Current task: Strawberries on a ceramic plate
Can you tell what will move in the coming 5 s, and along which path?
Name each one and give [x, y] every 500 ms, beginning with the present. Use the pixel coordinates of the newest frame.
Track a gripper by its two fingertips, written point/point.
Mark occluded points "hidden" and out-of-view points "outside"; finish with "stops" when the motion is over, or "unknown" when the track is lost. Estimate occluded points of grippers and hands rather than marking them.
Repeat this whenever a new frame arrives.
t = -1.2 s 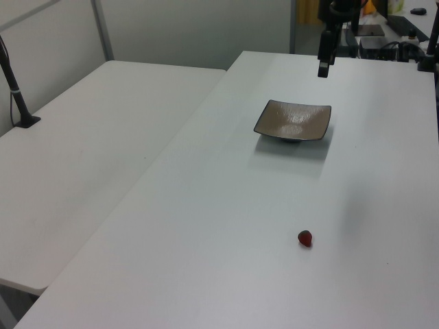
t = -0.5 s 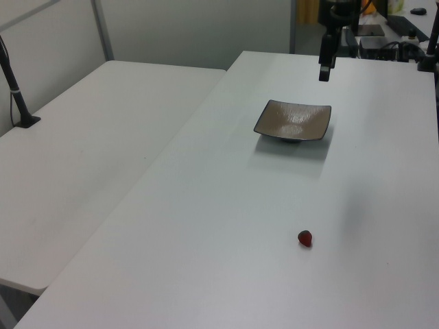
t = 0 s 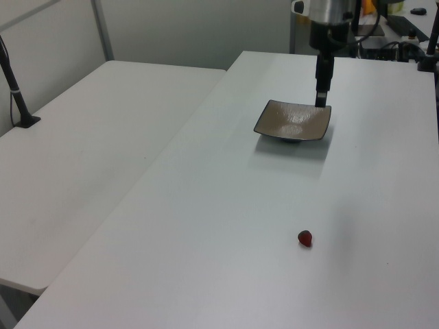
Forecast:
red strawberry: [305, 239] [305, 239] [305, 239] [305, 239] [305, 238] [304, 238] [300, 232] [300, 189] [314, 128] [318, 97] [314, 83]
gripper: [321, 91]/[320, 105] [329, 120]/[331, 138] [321, 171]/[323, 194] [313, 200]/[317, 226] [309, 218]/[314, 245] [307, 230]/[311, 246] [306, 232]/[308, 243] [302, 192]/[303, 202] [319, 130]/[320, 138] [323, 95]/[324, 101] [323, 83]/[323, 88]

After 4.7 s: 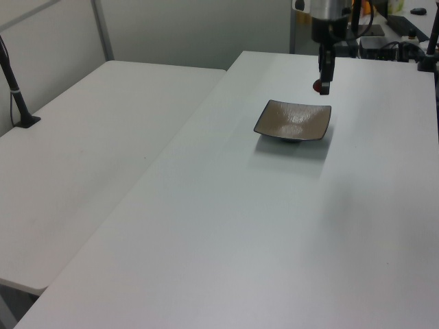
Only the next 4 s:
red strawberry: [319, 86] [310, 82] [297, 97] [290, 112] [289, 123] [289, 127] stops
gripper: [324, 88]/[324, 94] [314, 82]/[314, 88] [302, 99]/[300, 104] [295, 113]/[293, 119] [294, 119]/[292, 128] [295, 106]/[291, 121] [316, 66]/[311, 79] [340, 41]/[332, 52] [330, 53]/[325, 65]

